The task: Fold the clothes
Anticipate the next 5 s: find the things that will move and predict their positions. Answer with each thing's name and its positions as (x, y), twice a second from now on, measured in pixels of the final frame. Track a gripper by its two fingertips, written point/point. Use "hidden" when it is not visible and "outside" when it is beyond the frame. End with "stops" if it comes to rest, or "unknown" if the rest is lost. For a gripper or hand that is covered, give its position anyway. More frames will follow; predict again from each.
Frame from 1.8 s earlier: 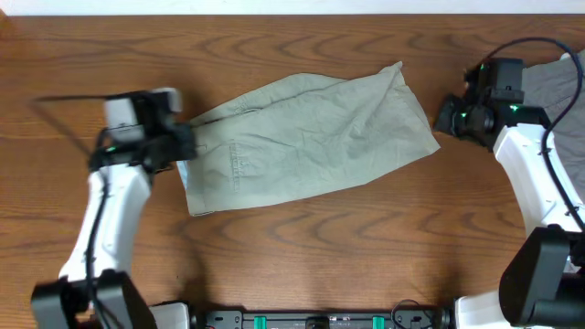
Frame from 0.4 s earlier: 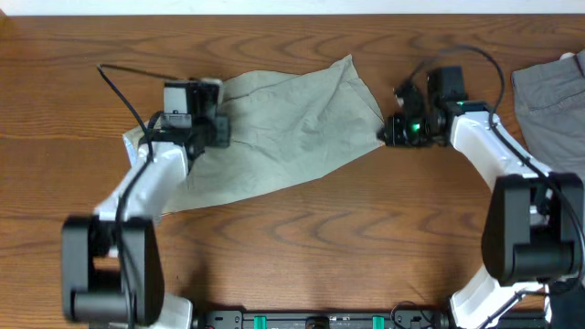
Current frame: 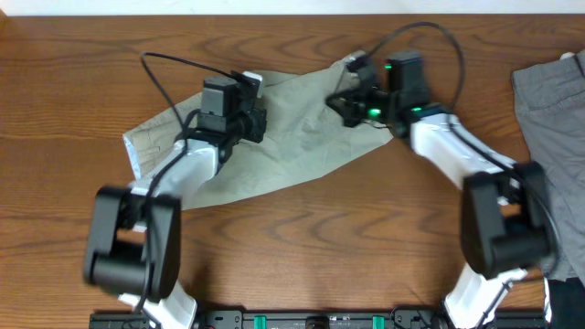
khaki shorts: (255, 141) (258, 141) (261, 141) (285, 146) (287, 146) (287, 146) (291, 145) (269, 146) (241, 151) (264, 154) (268, 151)
robot's left gripper: (261, 109)/(262, 110) (250, 120)/(251, 120) (217, 124)/(218, 124) (175, 135)/(198, 132) (142, 181)/(174, 158) (173, 178)/(189, 158) (186, 170)/(187, 169) (146, 140)/(147, 139) (194, 111)/(195, 111) (250, 118)/(251, 118) (217, 89)/(218, 89)
robot's right gripper: (321, 100)/(321, 100) (332, 118)/(332, 118) (377, 132)/(377, 132) (400, 144)/(404, 146) (408, 111)/(431, 117) (393, 114)/(415, 117) (389, 112)/(408, 114) stops

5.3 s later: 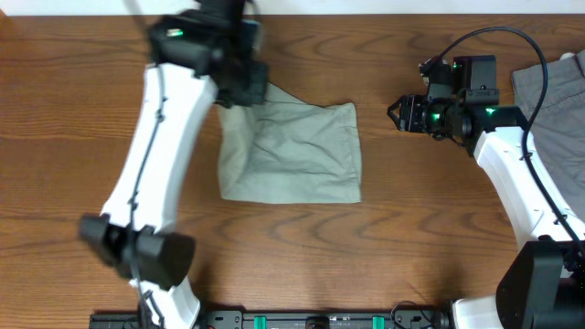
khaki shorts: (282, 145) (300, 151) (275, 135) (247, 127) (267, 146) (283, 153) stops
robot's left gripper: (254, 95)/(255, 96) (315, 133)/(315, 133) (275, 117)/(276, 117) (169, 74)/(170, 74) (268, 103)/(269, 103) (308, 140)/(309, 140) (303, 141)/(326, 150) (242, 109)/(243, 109) (242, 170)/(243, 169) (244, 217)/(245, 217) (238, 163)/(239, 163)
robot's right gripper: (389, 110)/(408, 112) (394, 121)/(413, 123) (396, 121)/(415, 124) (396, 121)/(415, 123) (396, 120)/(415, 123) (396, 120)/(415, 123) (396, 120)/(413, 122) (322, 147)/(331, 141) (340, 193)/(342, 192) (339, 189)/(342, 188) (338, 173)/(340, 172)

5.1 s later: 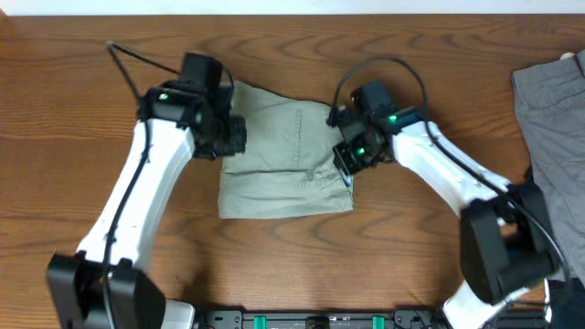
khaki shorts: (284, 156) (285, 157) (287, 157) (273, 156) (200, 145) (157, 136) (162, 133) (167, 129) stops
robot's left gripper: (235, 143)/(236, 143) (200, 143)/(238, 136) (229, 156)/(255, 146) (228, 146)/(228, 146) (129, 154)/(130, 153) (126, 179)/(127, 178) (162, 160)/(162, 159) (129, 179)/(145, 141) (156, 144)/(158, 143) (83, 172)/(153, 168) (94, 208)/(160, 202)
robot's right gripper: (335, 161)/(337, 160) (322, 156)/(338, 147) (321, 160)/(339, 149) (321, 160)/(339, 149) (320, 158)/(338, 147) (321, 160)/(339, 150) (321, 160)/(339, 149) (321, 160)/(339, 150) (337, 137)/(359, 127) (419, 114)/(483, 97) (419, 126)/(481, 111)

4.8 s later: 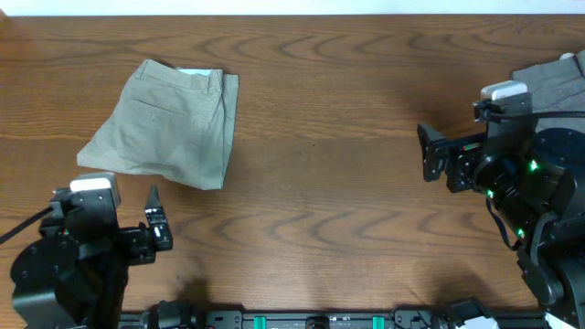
robot's left gripper: (88, 196)/(156, 190) (96, 214)/(161, 208) (96, 214)/(161, 208) (97, 214)/(162, 208) (97, 214)/(162, 208) (97, 214)/(162, 208) (97, 214)/(162, 208) (96, 214)/(162, 208) (87, 168)/(154, 161) (97, 181)/(161, 173) (143, 183)/(195, 181)
robot's right gripper: (419, 126)/(481, 111) (424, 129)/(487, 116) (448, 127)/(515, 120) (446, 173)/(504, 173) (442, 170)/(498, 171) (425, 182)/(476, 181) stops

